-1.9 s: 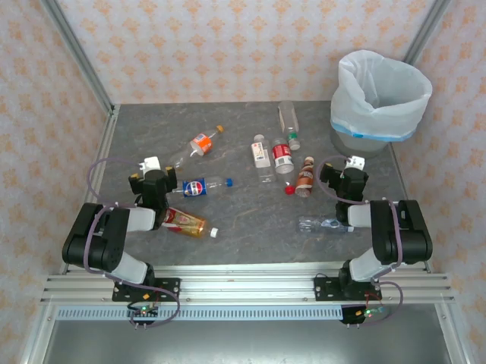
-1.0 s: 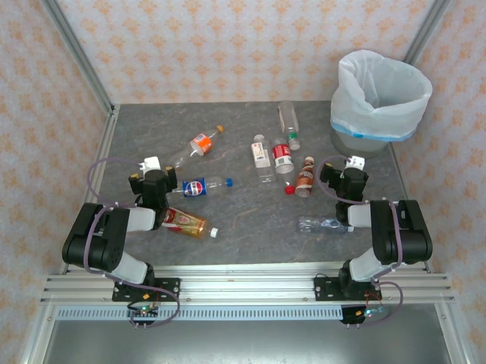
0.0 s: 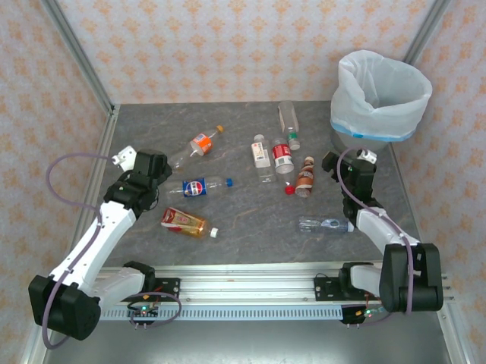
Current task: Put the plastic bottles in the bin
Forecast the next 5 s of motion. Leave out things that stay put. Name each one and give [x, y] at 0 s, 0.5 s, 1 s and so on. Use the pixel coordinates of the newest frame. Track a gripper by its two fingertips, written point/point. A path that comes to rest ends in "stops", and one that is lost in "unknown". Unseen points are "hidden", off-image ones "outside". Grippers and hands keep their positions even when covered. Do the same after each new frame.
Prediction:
gold and red labelled bottle: [189, 223] [189, 223] [189, 223] [189, 222] [189, 220] [193, 211] [212, 187] [237, 165] [241, 160] [246, 158] [252, 156]
robot's left gripper: [131, 181]/[156, 163] [149, 215]/[168, 193] [159, 226]/[175, 202] [164, 230]/[178, 205] [172, 222]/[181, 208] [169, 211]/[181, 198] [194, 172]/[208, 164] [222, 152]/[236, 146] [227, 146]/[242, 141] [235, 144]/[249, 138] [237, 144]/[250, 138]
robot's right gripper: [332, 155]/[354, 168] [333, 162]/[354, 175] [334, 160]/[355, 173] [333, 161]/[355, 174] [328, 163]/[350, 174] [317, 162]/[339, 171] [304, 162]/[323, 170] [256, 179]/[273, 179] [245, 183]/[260, 177] [243, 190]/[253, 183] [249, 186]/[251, 185]

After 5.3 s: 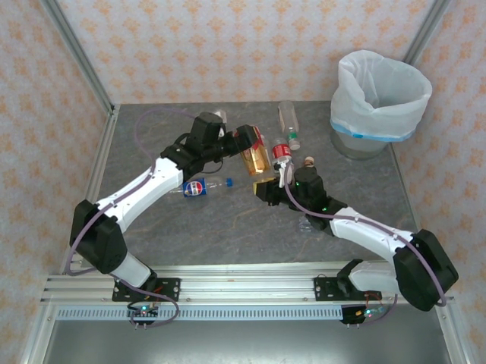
gold and red labelled bottle: [256, 155] [274, 140] [318, 94] [370, 56] [385, 59] hidden hidden hidden hidden hidden hidden
robot's left gripper: [231, 146]/[253, 135] [196, 140]/[219, 129] [173, 157]/[199, 145] [169, 163]/[195, 150] [166, 167]/[192, 154] [160, 172]/[186, 157] [160, 175]/[185, 160] [165, 179]/[190, 165] [169, 178]/[194, 164] [166, 177]/[189, 162] [162, 183]/[185, 166]
robot's right gripper: [255, 184]/[258, 183] [272, 173]/[277, 171] [304, 124]/[310, 123] [356, 89]/[363, 90] [372, 90]/[379, 92] [370, 94]/[388, 98] [369, 92]/[390, 98] [350, 119]/[373, 130] [311, 169]/[334, 159] [313, 215]/[331, 195] [323, 236]/[337, 212]

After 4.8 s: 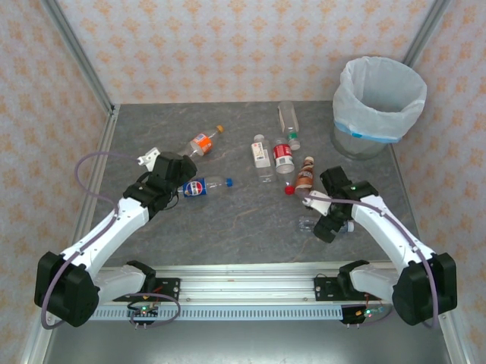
clear water bottle with white cap: [325, 224] [325, 224] [326, 226] [326, 227] [327, 224] hidden hidden hidden hidden [336, 107] [377, 84]
robot's left gripper: [163, 180]/[185, 163] [163, 183]/[185, 166] [163, 184]/[185, 167] [163, 186]/[185, 169] [163, 187]/[185, 170] [164, 188]/[186, 171] [165, 189]/[187, 172] [169, 189]/[191, 172] [173, 187]/[194, 170] stops
robot's right gripper: [324, 233]/[338, 210] [321, 237]/[332, 214] [320, 239]/[328, 214] [320, 239]/[325, 222] [320, 227]/[324, 215] [318, 219]/[323, 208] [310, 204]/[317, 194] [295, 180]/[304, 172] [293, 154]/[305, 148] [320, 111]/[334, 108] [363, 80]/[378, 82]

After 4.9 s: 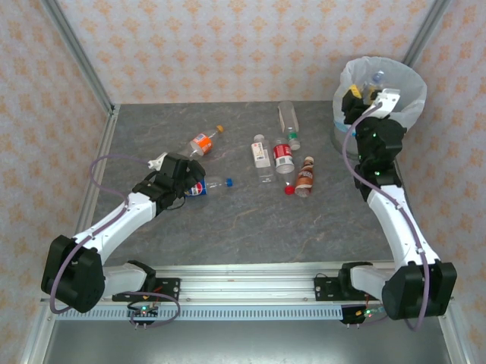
clear water bottle with white cap: [372, 88] [397, 67] [404, 68] [400, 74] hidden hidden hidden hidden hidden hidden hidden
robot's left gripper: [175, 186]/[196, 169] [176, 185]/[197, 168] [176, 185]/[197, 168] [174, 184]/[195, 167] [176, 186]/[196, 169] [176, 188]/[197, 171] [177, 189]/[196, 171] [176, 188]/[197, 170] [179, 194]/[196, 173] [172, 201]/[181, 175] [172, 207]/[178, 181]
robot's right gripper: [354, 86]/[369, 88] [383, 66]/[397, 71] [393, 70]/[407, 76] [390, 80]/[406, 84] [388, 86]/[406, 87] [388, 85]/[413, 86] [393, 85]/[426, 94] [363, 112]/[389, 125] [333, 133]/[353, 145] [334, 145]/[352, 160] [333, 144]/[351, 158]

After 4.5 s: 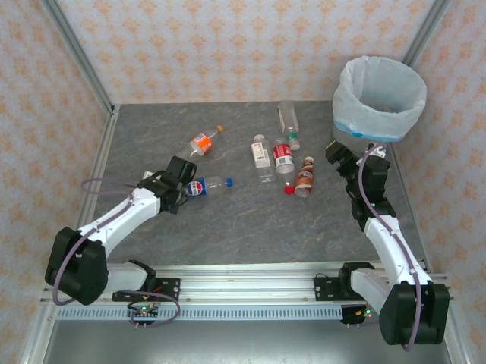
Pepsi bottle with blue cap: [198, 187] [199, 188] [199, 190] [200, 191] [202, 193] [210, 194] [227, 187] [241, 177] [248, 170] stops
robot's left gripper: [172, 201]/[181, 175] [172, 207]/[178, 181] [176, 207]/[181, 185] [177, 202]/[182, 187] [176, 195]/[186, 182] [186, 185]/[200, 176] [206, 173]/[220, 166] [229, 155]/[243, 152] [237, 147]/[251, 146] stops
robot's right gripper: [334, 145]/[352, 160] [332, 145]/[351, 158] [329, 146]/[347, 159] [328, 147]/[347, 160] [328, 148]/[346, 161] [321, 150]/[338, 161] [282, 168]/[300, 175] [250, 179]/[266, 182] [243, 183]/[255, 184] [239, 182]/[254, 181] [238, 183]/[248, 182]

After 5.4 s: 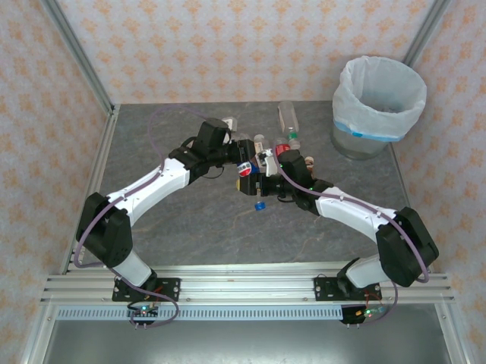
Pepsi bottle with blue cap: [249, 171] [250, 171] [268, 165] [292, 146] [326, 107] [360, 68] [384, 55] [397, 56] [384, 76] [374, 91] hidden
robot's left gripper: [239, 150]/[252, 148] [233, 151]/[256, 147] [225, 150]/[248, 145] [201, 154]/[226, 147] [190, 164]/[214, 155] [180, 168]/[204, 157] [182, 169]/[206, 159] [184, 171]/[208, 160] [184, 171]/[208, 160] [186, 173]/[209, 162] [187, 174]/[210, 163]
robot's right gripper: [238, 184]/[248, 183] [239, 183]/[250, 182] [252, 177]/[263, 178] [273, 162]/[285, 163] [292, 121]/[305, 124] [340, 74]/[354, 78] [369, 62]/[384, 69] [378, 67]/[392, 74] [375, 78]/[390, 84] [370, 76]/[394, 85] [369, 74]/[398, 84]

